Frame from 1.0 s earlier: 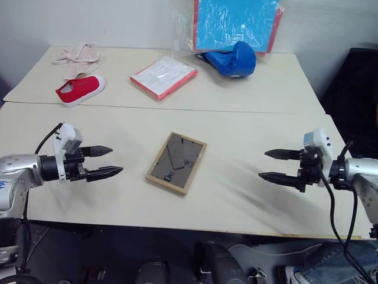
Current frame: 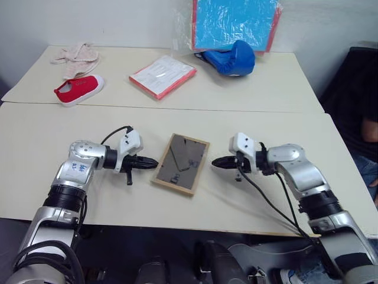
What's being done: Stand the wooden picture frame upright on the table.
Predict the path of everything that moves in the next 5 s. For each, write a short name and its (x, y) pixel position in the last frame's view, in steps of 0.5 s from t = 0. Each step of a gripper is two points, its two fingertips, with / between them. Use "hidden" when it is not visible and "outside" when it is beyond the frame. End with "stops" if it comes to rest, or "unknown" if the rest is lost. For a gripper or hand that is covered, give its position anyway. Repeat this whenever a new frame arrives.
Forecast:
wooden picture frame: (181, 164) (187, 166) (186, 164) (185, 158) (187, 145) (191, 139) (190, 138) (191, 135) (193, 129) (187, 129) (188, 120)
left gripper: (158, 163)/(158, 165) (154, 179)/(156, 179) (172, 179)/(173, 176) (181, 175)/(183, 170) (182, 166)/(185, 162) (185, 162)/(188, 158) (184, 161)/(187, 157) (183, 157)/(187, 154) (184, 151)/(187, 147) (178, 148)/(181, 144) (118, 134)/(129, 150)
right gripper: (211, 162)/(212, 164) (215, 161)/(216, 162) (211, 168)/(211, 170) (213, 174)/(214, 176) (201, 126)/(196, 145) (196, 122)/(189, 144) (200, 121)/(193, 144) (212, 114)/(207, 140) (211, 105)/(209, 131) (196, 118)/(198, 124) (200, 122)/(196, 132)

